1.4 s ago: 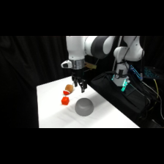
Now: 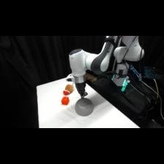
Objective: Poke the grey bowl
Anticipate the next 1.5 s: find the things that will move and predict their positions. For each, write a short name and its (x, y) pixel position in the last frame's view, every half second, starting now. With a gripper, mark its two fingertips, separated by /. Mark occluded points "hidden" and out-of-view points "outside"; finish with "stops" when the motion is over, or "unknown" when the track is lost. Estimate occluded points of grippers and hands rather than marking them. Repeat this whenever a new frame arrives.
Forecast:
black two-finger robot gripper: (82, 98)/(83, 99) (82, 101)/(83, 102) (83, 98)/(84, 99) (81, 88)/(86, 92)

